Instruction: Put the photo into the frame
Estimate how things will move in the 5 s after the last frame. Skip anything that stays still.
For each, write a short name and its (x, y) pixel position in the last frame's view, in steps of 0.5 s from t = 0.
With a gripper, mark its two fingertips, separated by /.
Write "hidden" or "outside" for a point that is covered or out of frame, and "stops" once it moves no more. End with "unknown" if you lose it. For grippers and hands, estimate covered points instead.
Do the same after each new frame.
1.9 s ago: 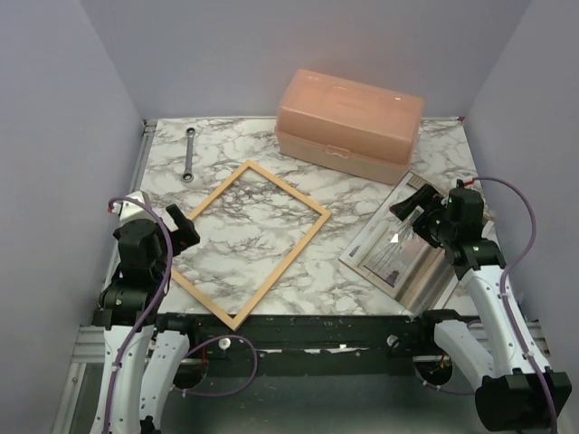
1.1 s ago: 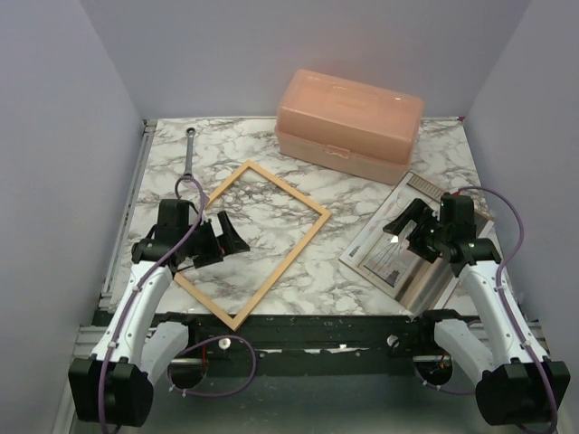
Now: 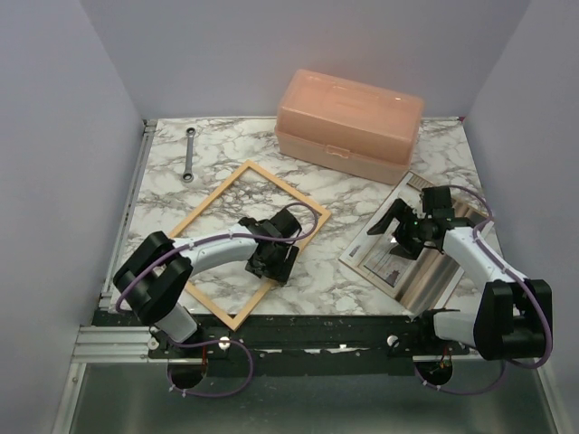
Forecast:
wooden picture frame: (243, 241) (240, 246) (262, 233) (268, 230) (269, 230) (269, 230) (269, 230) (269, 230) (269, 230) (269, 230) (277, 230)
robot's left gripper: (263, 276)/(283, 283) (279, 274)/(285, 277) (306, 255)/(312, 257) (307, 253)/(326, 257) (298, 255)/(324, 259) (289, 266)/(317, 268) (282, 272)/(311, 273) (281, 276)/(310, 279) (300, 279)/(324, 285) (306, 281)/(316, 284) (307, 284)/(313, 286)

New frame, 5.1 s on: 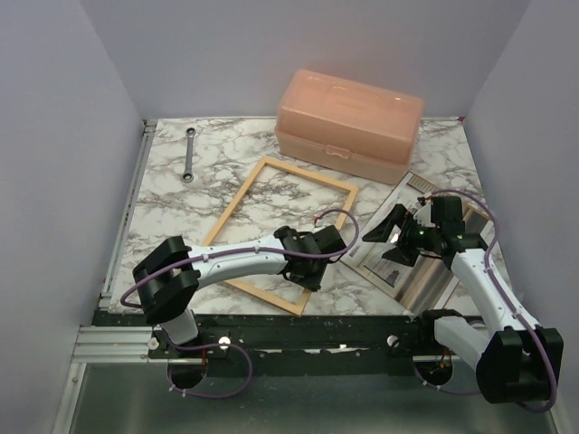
wooden picture frame: (279, 230) (281, 238) (287, 240) (297, 240) (309, 225) (321, 219) (325, 219) (326, 220) (322, 223) (311, 222) (309, 222)
robot's left gripper: (307, 286)/(313, 288) (307, 297)/(313, 300) (312, 299)/(318, 302) (316, 301)/(322, 304) (313, 284)/(340, 299) (319, 250)/(352, 268) (334, 249)/(367, 268) (341, 263)/(364, 278) (338, 266)/(347, 272) (326, 259)/(336, 264) (313, 256)/(322, 259)
robot's right gripper: (366, 237)/(383, 255) (359, 240)/(371, 260) (357, 233)/(364, 253) (358, 236)/(359, 240) (366, 209)/(369, 214) (378, 190)/(382, 194) (379, 190)/(383, 195) (379, 193)/(383, 198) (374, 194)/(380, 202) (369, 182)/(379, 201) (377, 167)/(376, 180)

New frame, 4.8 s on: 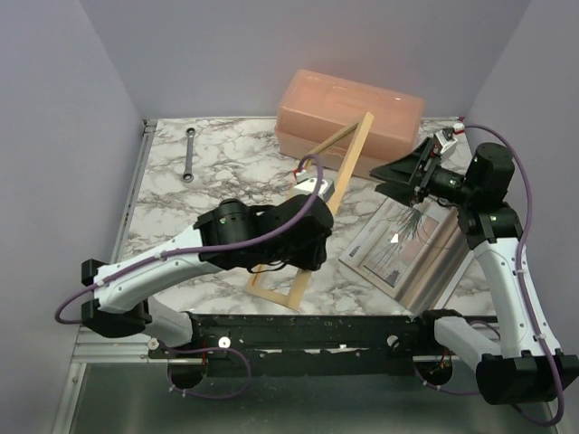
wooden picture frame: (305, 217) (315, 231) (317, 233) (315, 230) (313, 227) (312, 226) (311, 226) (308, 228) (274, 227) (249, 220) (263, 218)
robot's left gripper: (313, 253)/(324, 256) (317, 262)/(325, 263) (317, 257)/(325, 258) (304, 253)/(327, 255) (285, 227)/(323, 237) (284, 219)/(314, 232) (297, 224)/(305, 228) (292, 224)/(301, 227) (237, 217)/(245, 217) (219, 211)/(227, 209) (221, 213)/(228, 211)
robot's right gripper: (373, 171)/(377, 186) (371, 172)/(368, 186) (331, 189)/(331, 202) (321, 185)/(322, 189) (314, 180)/(316, 185) (310, 178)/(312, 183) (309, 178)/(311, 183) (309, 177)/(318, 194) (319, 202)/(332, 219) (324, 217)/(340, 233) (331, 229)/(352, 243)

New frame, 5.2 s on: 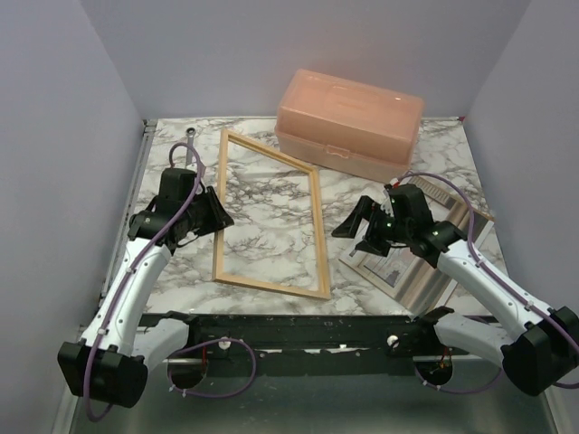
wooden picture frame: (271, 218) (274, 225) (271, 227) (271, 228) (271, 230) stops
robot's left gripper: (224, 223)/(231, 221) (219, 242)/(226, 240) (212, 244)/(219, 243) (213, 251)/(219, 251) (212, 253)/(220, 253) (198, 250)/(226, 250) (228, 227)/(260, 227) (249, 219)/(276, 220) (250, 224)/(277, 223) (273, 240)/(300, 239) (316, 243)/(344, 242)
robot's right gripper: (334, 233)/(356, 246) (339, 241)/(362, 253) (340, 245)/(364, 257) (341, 246)/(366, 258) (342, 247)/(367, 259) (338, 251)/(361, 262) (324, 273)/(342, 278) (324, 286)/(331, 287) (318, 278)/(343, 280) (329, 254)/(354, 261) (362, 241)/(383, 257)

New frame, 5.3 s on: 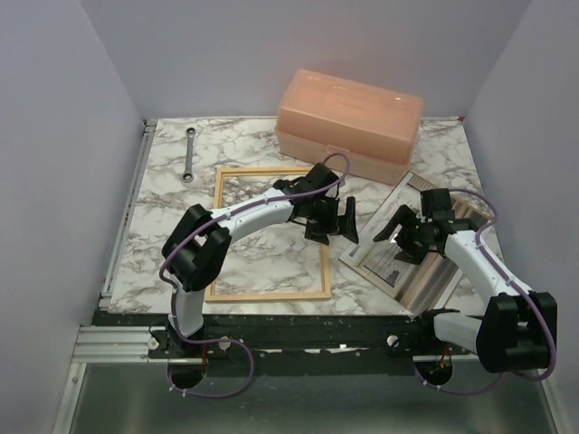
robot's left gripper: (330, 243)/(357, 241) (337, 243)/(364, 240) (335, 247)/(361, 244) (342, 243)/(361, 236) (347, 239)/(363, 231) (337, 233)/(358, 227) (336, 225)/(358, 222) (348, 224)/(368, 220) (349, 228)/(367, 225) (348, 237)/(359, 234) (350, 245)/(352, 245)
robot's right gripper: (376, 239)/(396, 256) (375, 249)/(393, 266) (367, 243)/(383, 259) (367, 243)/(382, 259) (368, 245)/(383, 261) (371, 245)/(387, 262) (383, 240)/(401, 257) (384, 253)/(402, 271) (379, 246)/(395, 264) (376, 245)/(392, 262) (374, 244)/(389, 261)

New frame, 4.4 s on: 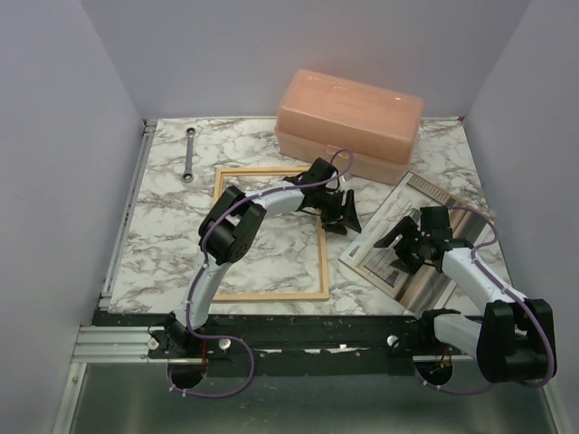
clear glazing sheet: (417, 243) (417, 243) (415, 243) (404, 244) (373, 247) (329, 246) (289, 237) (269, 234) stops
robot's left gripper: (347, 234)/(360, 231) (351, 244)/(356, 243) (349, 246)/(350, 246) (342, 249)/(342, 249) (310, 273)/(311, 273) (280, 273)/(281, 273) (257, 275)/(257, 275) (232, 280)/(252, 271) (228, 273)/(254, 265) (247, 259)/(269, 254) (252, 255)/(272, 253)
robot's right gripper: (377, 245)/(393, 263) (375, 244)/(390, 261) (371, 244)/(387, 262) (370, 229)/(388, 248) (369, 224)/(387, 243) (367, 224)/(385, 243) (366, 226)/(384, 245) (362, 232)/(380, 249) (355, 236)/(370, 251) (350, 236)/(359, 247) (340, 241)/(345, 247)

